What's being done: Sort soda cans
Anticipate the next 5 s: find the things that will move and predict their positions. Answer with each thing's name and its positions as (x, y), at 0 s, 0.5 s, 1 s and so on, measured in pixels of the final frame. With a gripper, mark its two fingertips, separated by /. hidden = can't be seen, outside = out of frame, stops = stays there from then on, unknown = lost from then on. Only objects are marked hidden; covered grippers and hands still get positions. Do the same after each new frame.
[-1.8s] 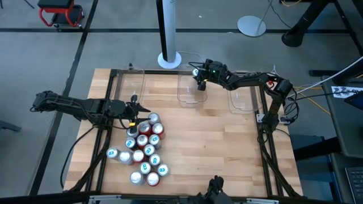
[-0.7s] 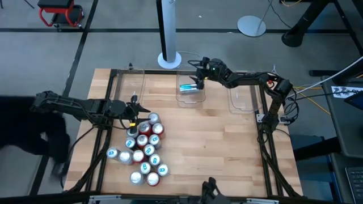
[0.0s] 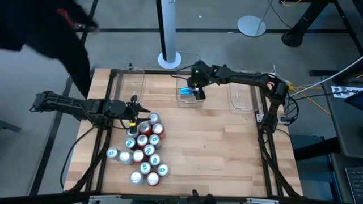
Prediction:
slim blue and silver can: (189, 91) (189, 91) (189, 92) (187, 87) (186, 86) (193, 105) (193, 117) (188, 121) (188, 123) (187, 121) (187, 120)
robot's left gripper: (151, 112)/(151, 119) (151, 112)/(151, 119) (151, 112)/(151, 119) (151, 112)/(151, 119) (151, 112)/(151, 119) (154, 113)/(154, 119) (162, 110)/(162, 120) (177, 110)/(177, 122) (186, 116)/(185, 128) stops
robot's right gripper: (190, 92)/(189, 81) (190, 97)/(188, 87) (191, 99)/(189, 90) (188, 93)/(187, 87) (190, 87)/(188, 79) (199, 106)/(195, 99) (193, 123)/(193, 115) (185, 123)/(186, 114) stops

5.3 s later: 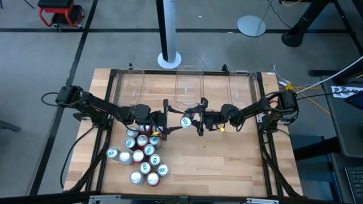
slim blue and silver can: (187, 119) (186, 119) (181, 120) (181, 120) (180, 118) (178, 107) (182, 90) (192, 86) (195, 89) (198, 93) (198, 95)
robot's left gripper: (185, 114)/(184, 127) (185, 109)/(185, 127) (185, 115)/(183, 132) (185, 115)/(184, 130) (185, 116)/(184, 127) (181, 105)/(182, 116) (183, 81)/(186, 90) (196, 79)/(199, 87) (200, 84)/(203, 91) (201, 91)/(204, 97) (201, 92)/(204, 99)
robot's right gripper: (184, 121)/(185, 113) (182, 121)/(183, 112) (178, 121)/(179, 113) (178, 121)/(179, 112) (178, 122)/(179, 112) (185, 117)/(185, 106) (194, 117)/(193, 107) (201, 125)/(200, 116) (204, 125)/(203, 117) stops

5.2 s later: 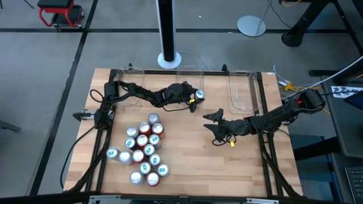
robot's left gripper: (201, 91)/(204, 99) (200, 90)/(204, 99) (194, 89)/(196, 100) (172, 114)/(170, 126) (158, 130)/(156, 142) (158, 130)/(156, 143) (153, 124)/(152, 140) (136, 128)/(136, 142) (116, 139)/(120, 151) (111, 144)/(115, 158) (111, 147)/(115, 160)

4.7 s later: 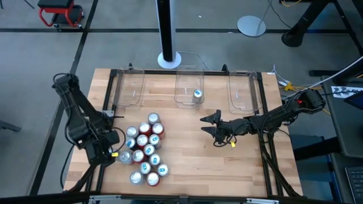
slim blue and silver can: hidden hidden hidden hidden hidden hidden (125, 135) (136, 116) (154, 89) (172, 62) hidden
robot's left gripper: (110, 146)/(115, 160) (111, 146)/(116, 159) (113, 146)/(118, 158) (113, 150)/(117, 159) (110, 147)/(113, 155) (109, 137)/(112, 145) (117, 130)/(120, 138) (130, 110)/(133, 118) (155, 88)/(159, 97) (172, 70)/(176, 78) (176, 64)/(181, 71)

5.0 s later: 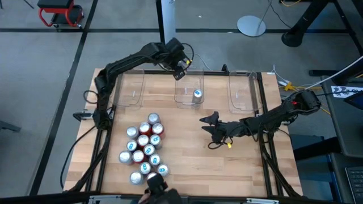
robot's left gripper: (176, 64)/(181, 71) (178, 68)/(182, 73) (178, 68)/(182, 74) (177, 71)/(182, 76) (177, 68)/(183, 75) (174, 64)/(180, 71) (174, 73)/(178, 82) (169, 103)/(171, 115) (163, 126)/(165, 139) (149, 133)/(154, 146) (133, 135)/(140, 145)

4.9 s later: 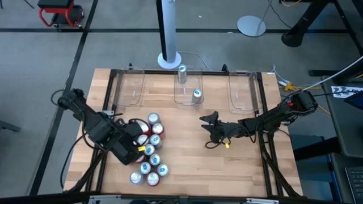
slim dark blue can: hidden hidden hidden hidden hidden hidden hidden hidden hidden (151, 106) (162, 89)
robot's left gripper: (135, 135)/(142, 145) (125, 137)/(134, 146) (129, 140)/(138, 148) (128, 140)/(137, 148) (127, 141)/(135, 148) (128, 140)/(135, 148) (128, 141)/(134, 147) (123, 134)/(130, 140) (128, 127)/(134, 134) (144, 100)/(150, 107) (165, 73)/(170, 80)

